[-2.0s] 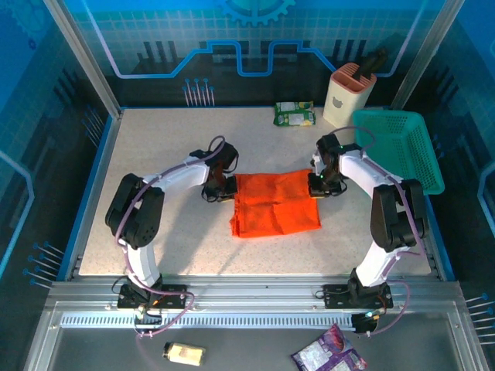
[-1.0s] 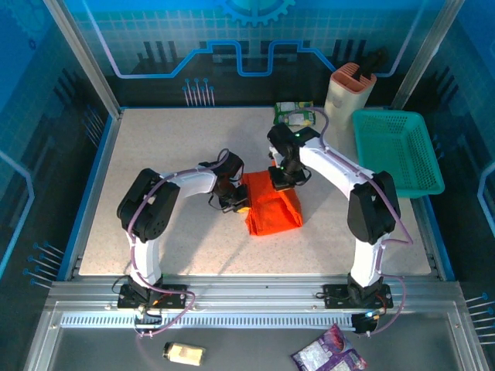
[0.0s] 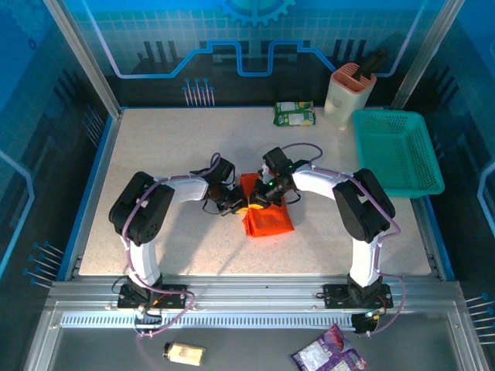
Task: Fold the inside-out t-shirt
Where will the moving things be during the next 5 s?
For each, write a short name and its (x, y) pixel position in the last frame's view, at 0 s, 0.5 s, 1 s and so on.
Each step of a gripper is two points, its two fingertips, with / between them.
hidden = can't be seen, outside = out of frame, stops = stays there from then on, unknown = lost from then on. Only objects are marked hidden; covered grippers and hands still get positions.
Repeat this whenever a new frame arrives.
orange t-shirt: (265, 205) (264, 204) (262, 203) (262, 205) (261, 206) (262, 207) (261, 207) (262, 209) (258, 214) stops
robot's left gripper: (247, 210)/(247, 210) (247, 210)/(247, 210) (242, 210)/(242, 210) (236, 210)/(236, 210) (231, 205)/(231, 205) (257, 209)/(257, 209) (252, 232)/(253, 231) (234, 211)/(235, 211) (236, 196)/(237, 196) (241, 226)/(242, 225) (240, 222)/(241, 222)
robot's right gripper: (249, 206)/(250, 206) (249, 201)/(249, 201) (246, 199)/(247, 199) (246, 202)/(247, 202) (241, 196)/(247, 200) (239, 178)/(244, 181) (255, 179)/(259, 182) (275, 201)/(279, 204) (268, 197)/(272, 199) (277, 200)/(282, 202) (288, 200)/(294, 202)

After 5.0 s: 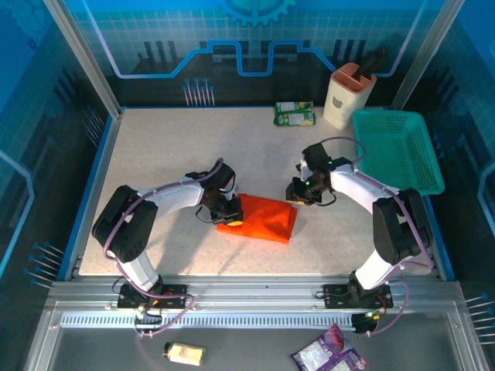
robot's left gripper: (240, 223)/(241, 222) (223, 204)/(224, 204) (224, 209)/(225, 209) (224, 209)/(224, 209) (223, 201)/(224, 200) (241, 194)/(242, 194) (239, 195)/(239, 195) (236, 197)/(237, 197) stops
robot's right gripper: (288, 200)/(294, 202) (285, 211)/(290, 212) (286, 213)/(286, 213) (293, 218)/(294, 219) (295, 217)/(299, 217) (286, 209)/(290, 210) (292, 212)/(296, 213) (292, 226)/(302, 229) (293, 228)/(300, 231) (292, 227)/(300, 231) (290, 223)/(298, 227)

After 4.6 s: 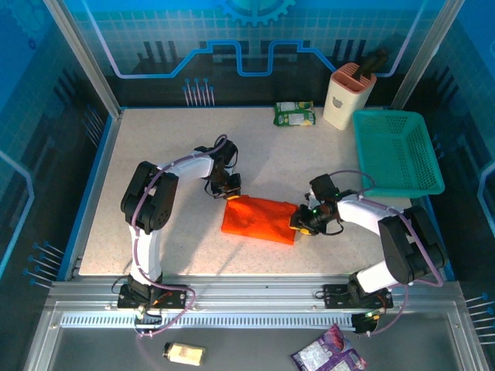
orange t-shirt: (261, 220) (261, 219) (261, 219) (262, 218) (266, 215) (270, 212) (305, 204) (351, 196) (353, 200) (336, 211) (307, 216)
robot's left gripper: (235, 197)/(236, 197) (235, 198)/(236, 197) (235, 198)/(236, 197) (235, 198)/(236, 197) (235, 198)/(236, 197) (229, 193)/(231, 193) (226, 194)/(228, 193) (225, 194)/(226, 194) (223, 194)/(225, 194) (221, 200)/(222, 199) (215, 204)/(216, 204)
robot's right gripper: (292, 226)/(299, 230) (290, 224)/(298, 227) (293, 222)/(294, 222) (288, 220)/(297, 224) (291, 222)/(295, 225) (296, 217)/(296, 217) (331, 190)/(332, 190) (372, 171)/(373, 171) (381, 170)/(382, 170) (326, 201)/(327, 201) (273, 226)/(274, 226)

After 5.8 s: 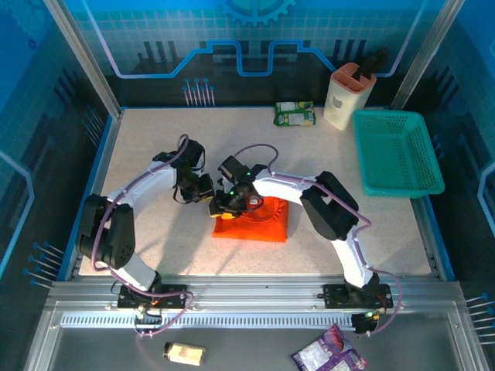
orange t-shirt: (251, 219) (251, 219) (250, 219) (250, 218) (250, 218) (243, 213) (230, 205) (218, 198) (197, 185) (170, 169) (148, 156)
robot's left gripper: (208, 198)/(211, 197) (239, 202)/(240, 202) (230, 199)/(231, 199) (231, 192)/(233, 192) (235, 230)/(236, 230) (216, 211)/(222, 208) (216, 215)/(220, 214) (202, 201)/(202, 201) (161, 177)/(161, 177) (132, 154)/(133, 154) (116, 155)/(116, 154)
robot's right gripper: (213, 216)/(222, 217) (255, 200)/(261, 205) (264, 201)/(269, 206) (267, 195)/(272, 200) (263, 222)/(268, 227) (267, 212)/(273, 216) (270, 211)/(276, 216) (277, 209)/(283, 213) (290, 198)/(296, 202) stops

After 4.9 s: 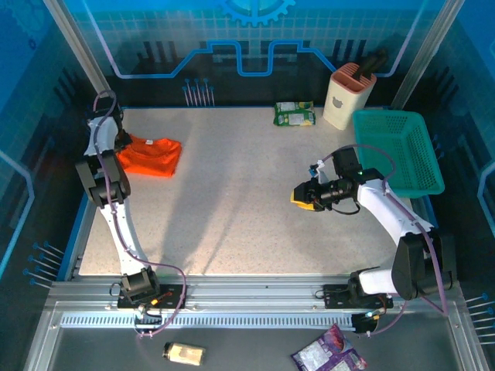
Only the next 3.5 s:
robot's left gripper: (116, 152)/(117, 152) (116, 156)/(122, 153) (117, 150)/(138, 140) (148, 181)/(172, 172) (153, 179)/(177, 173) (161, 179)/(186, 178) (163, 173)/(188, 173) (163, 173)/(188, 173)
robot's right gripper: (291, 200)/(297, 204) (291, 198)/(298, 203) (298, 182)/(319, 189) (323, 179)/(348, 184) (329, 179)/(356, 179) (325, 173)/(351, 172) stops

